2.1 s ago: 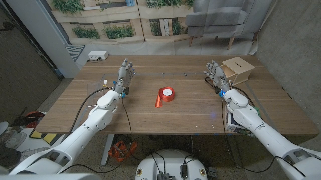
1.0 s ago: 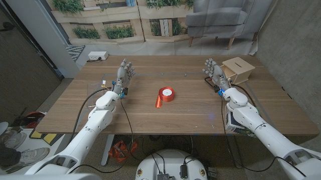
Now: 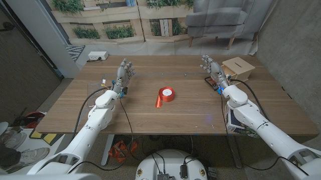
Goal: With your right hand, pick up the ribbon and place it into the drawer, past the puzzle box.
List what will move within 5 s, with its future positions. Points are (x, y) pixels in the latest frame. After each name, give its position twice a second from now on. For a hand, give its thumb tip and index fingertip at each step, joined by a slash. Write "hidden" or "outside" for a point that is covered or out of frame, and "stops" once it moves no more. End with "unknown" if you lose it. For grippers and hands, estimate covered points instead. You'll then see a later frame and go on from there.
right robot hand: (206, 55)/(203, 57) (203, 56)/(201, 55) (200, 56)/(198, 54) (197, 56)/(195, 53) (193, 56)/(192, 51) (188, 57)/(189, 51) (183, 59)/(184, 51) (179, 62)/(180, 53) (176, 65)/(177, 55) (174, 68)/(175, 58) (172, 71)/(173, 60)

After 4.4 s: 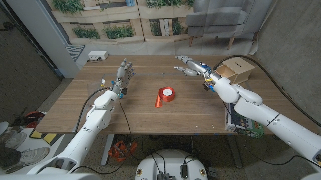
right robot hand: (174, 67)/(175, 57) (173, 70)/(174, 59) (171, 73)/(172, 62) (170, 76)/(170, 65) (168, 78)/(168, 67) (166, 81)/(166, 69) (165, 83)/(164, 71) (163, 86)/(162, 74) (163, 88)/(162, 76) (162, 91)/(161, 78) (162, 93)/(161, 80)

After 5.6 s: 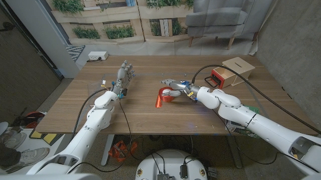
red ribbon spool: (166, 94) (166, 94) (166, 94) (166, 94) (166, 95) (167, 96) (168, 96) (168, 96) (168, 93) (169, 89) (169, 85)
right robot hand: (162, 94)/(161, 82) (162, 96)/(161, 83) (162, 98)/(161, 84) (163, 100)/(160, 85) (164, 101)/(160, 87) (166, 103)/(161, 89) (168, 104)/(162, 91) (168, 104)/(162, 90) (167, 101)/(162, 87) (167, 97)/(162, 82) (167, 93)/(162, 78)

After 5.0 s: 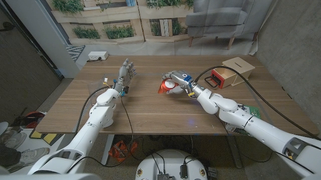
red ribbon spool: (169, 85) (170, 82) (172, 79) (173, 76) (175, 74) (177, 72) (179, 70) (182, 67) (185, 65) (188, 63) (191, 62)
right robot hand: (167, 93)/(162, 78) (168, 89)/(164, 75) (169, 86)/(165, 72) (170, 83)/(167, 70) (172, 81)/(168, 67) (174, 79)/(170, 65) (176, 77)/(172, 63) (178, 74)/(175, 61) (181, 72)/(178, 59) (183, 70)/(181, 56) (187, 69)/(185, 55)

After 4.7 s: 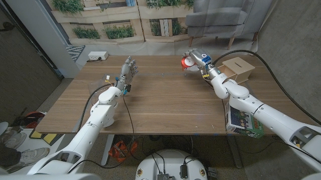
red ribbon spool: (189, 62) (192, 61) (195, 60) (197, 59) (201, 58) (204, 58) (208, 58) (211, 58) (213, 60) (216, 61) (220, 62)
right robot hand: (185, 69)/(183, 55) (188, 68)/(186, 54) (191, 67)/(189, 53) (193, 65)/(192, 52) (197, 65)/(196, 51) (201, 64)/(200, 51) (204, 64)/(204, 51) (207, 64)/(208, 51) (210, 66)/(211, 52) (213, 66)/(214, 53) (216, 67)/(218, 54)

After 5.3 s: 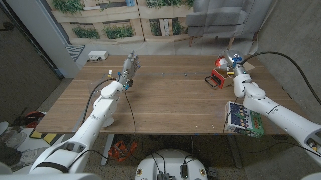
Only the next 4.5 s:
red ribbon spool: (222, 62) (224, 64) (225, 66) (225, 67) (226, 66) (225, 64) (224, 65) (223, 68) stops
right robot hand: (218, 68)/(220, 55) (220, 69)/(221, 57) (221, 71)/(222, 58) (221, 71)/(223, 60) (220, 70)/(224, 58) (220, 68)/(224, 54) (218, 67)/(224, 50) (216, 64)/(224, 46) (214, 61)/(223, 44) (213, 59)/(221, 42)

